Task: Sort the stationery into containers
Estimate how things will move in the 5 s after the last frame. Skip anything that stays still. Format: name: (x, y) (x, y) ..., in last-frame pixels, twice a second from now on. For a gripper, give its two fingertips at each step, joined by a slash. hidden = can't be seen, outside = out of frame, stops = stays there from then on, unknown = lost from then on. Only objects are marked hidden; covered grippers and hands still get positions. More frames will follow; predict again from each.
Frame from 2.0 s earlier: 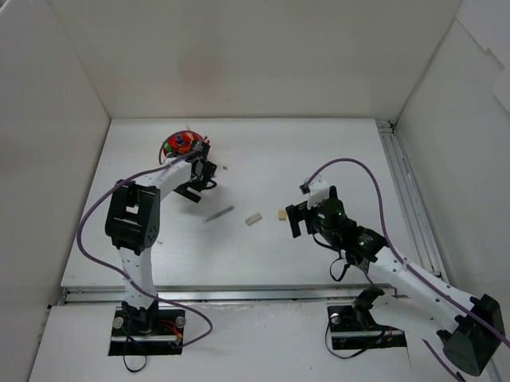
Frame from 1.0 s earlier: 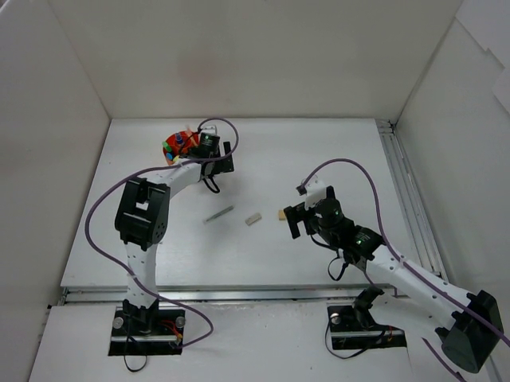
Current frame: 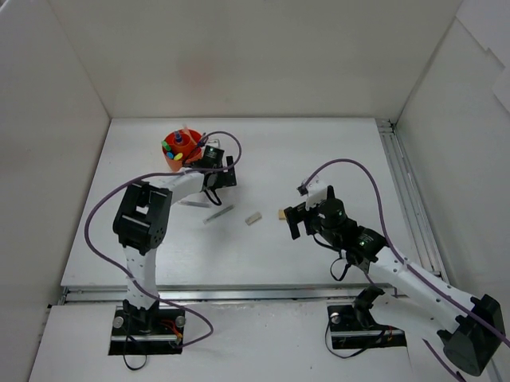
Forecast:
pale purple pen: (194, 204) hidden hidden (191, 218) (190, 219) (189, 219) hidden hidden (182, 93) (195, 115) (196, 125)
robot's left gripper: (209, 186)/(232, 183) (182, 208)/(204, 191) (181, 235)/(195, 213) (187, 233)/(197, 214) (187, 232)/(195, 216) (190, 224)/(191, 222) (182, 204)/(182, 203) (187, 124)/(187, 124) (185, 92)/(185, 93) (197, 117)/(197, 117) (197, 126)/(198, 126)

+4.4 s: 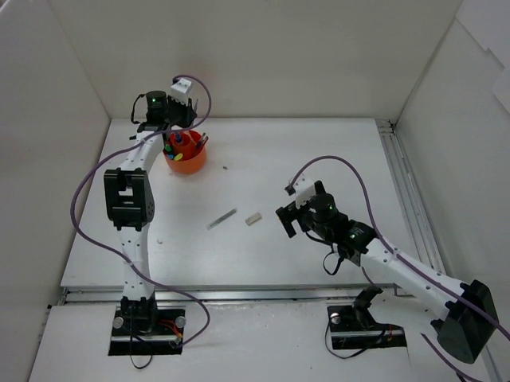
pale purple pen: (195, 112) (196, 122) (196, 133) (197, 138) (198, 143) hidden (198, 143) stops
robot's left gripper: (196, 114)/(197, 114) (198, 126)/(198, 126) (196, 127)/(197, 128) (192, 127)/(197, 128) (179, 97)/(204, 102) (209, 181)/(235, 176) (218, 230)/(238, 211) (223, 224)/(231, 200) (222, 232)/(230, 208) (220, 237)/(228, 214) (216, 228)/(221, 205)
robot's right gripper: (283, 218)/(306, 201) (282, 216)/(305, 200) (282, 215)/(305, 198) (281, 215)/(305, 198) (281, 213)/(305, 197) (293, 219)/(320, 207) (302, 219)/(330, 212) (302, 220)/(330, 213) (302, 222)/(329, 215) (300, 225)/(326, 218) (299, 227)/(325, 219)

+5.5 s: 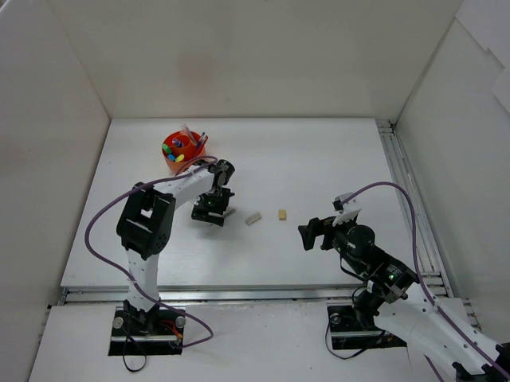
grey-green pen: (222, 218) (221, 216) hidden hidden hidden (182, 112) (187, 119) (187, 120) (187, 119) (190, 124) (194, 129)
robot's left gripper: (222, 225)/(225, 209) (224, 218)/(224, 217) (214, 196)/(214, 195) (188, 128)/(188, 128) (173, 103)/(174, 103) (185, 116)/(185, 116) (188, 119)/(189, 119) (192, 119)/(192, 119) (190, 120)/(190, 120) (193, 128)/(193, 128) (194, 130)/(194, 130)
robot's right gripper: (299, 227)/(324, 219) (300, 226)/(325, 218) (300, 227)/(325, 219) (302, 226)/(328, 217) (296, 225)/(322, 214) (285, 217)/(311, 206) (279, 213)/(304, 202) (277, 212)/(302, 200) (272, 209)/(296, 197) (266, 207)/(290, 195) (265, 205)/(289, 194)

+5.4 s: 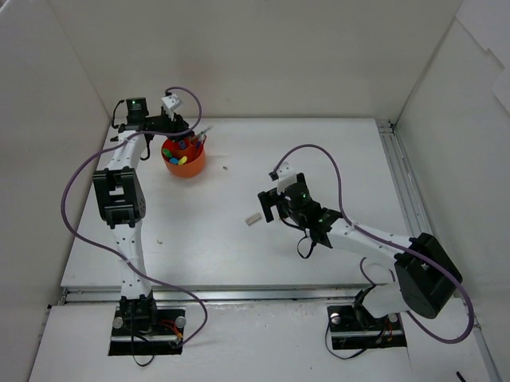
grey-green pen: (200, 135) (233, 154) (233, 154) (233, 154) (233, 154) (234, 154) (236, 162) (240, 179) hidden hidden (229, 196)
robot's left gripper: (191, 127)/(194, 132) (187, 117)/(194, 125) (175, 109)/(193, 120) (168, 156)/(196, 162) (149, 166)/(180, 168) (146, 168)/(177, 169) (144, 171)/(176, 171) (141, 175)/(173, 174) (138, 178)/(170, 176) (139, 185)/(171, 184) (170, 191)/(196, 192)
robot's right gripper: (265, 205)/(288, 193) (265, 204)/(289, 192) (250, 186)/(272, 171) (236, 162)/(247, 145) (223, 150)/(236, 136) (216, 141)/(231, 139) (218, 147)/(234, 150) (218, 177)/(238, 173) (229, 202)/(237, 196) (234, 207)/(234, 206) (229, 199)/(230, 198)

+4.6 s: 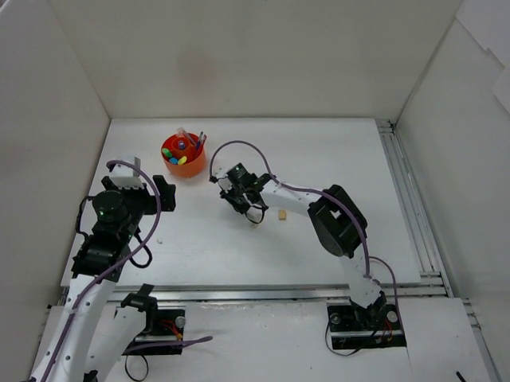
grey-green pen: hidden (229, 196) (225, 200) (222, 204) (219, 204) (209, 200) hidden (177, 109) (174, 120) (178, 126) (182, 131)
robot's left gripper: (142, 186)/(173, 186) (181, 193)/(205, 195) (204, 197)/(222, 198) (192, 196)/(211, 195) (206, 197)/(215, 196) (209, 186)/(211, 186) (184, 128)/(185, 128) (177, 93)/(179, 93) (173, 110)/(174, 110) (178, 115)/(179, 115) (183, 120)/(184, 120)
robot's right gripper: (236, 209)/(236, 208) (226, 197)/(227, 196) (218, 197)/(218, 196) (217, 203)/(218, 202) (212, 210)/(213, 209) (207, 213)/(224, 192) (238, 201)/(262, 185) (272, 191)/(298, 180) (275, 193)/(299, 183) stops

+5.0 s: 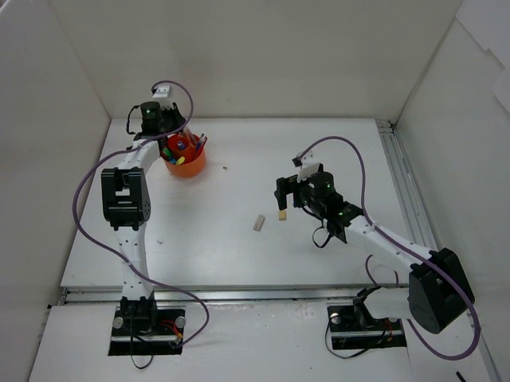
yellow eraser: (282, 215) (282, 215) (282, 215) (282, 215) (282, 215) (282, 215) (282, 215) hidden hidden (248, 214) (243, 215)
robot's left gripper: (183, 120)/(184, 120) (182, 121)/(183, 121) (178, 121)/(179, 121) (176, 125)/(184, 124) (174, 125)/(186, 125) (161, 113)/(186, 111) (184, 174)/(211, 174) (167, 181)/(196, 179) (175, 189)/(203, 189) (211, 192)/(232, 196) (231, 206)/(243, 211)
robot's right gripper: (276, 193)/(300, 184) (276, 191)/(301, 182) (276, 191)/(301, 182) (276, 191)/(301, 182) (278, 190)/(302, 181) (279, 200)/(304, 193) (276, 216)/(301, 214) (276, 214)/(287, 214) (277, 207)/(280, 207) (244, 219)/(246, 216) (240, 217)/(241, 214)

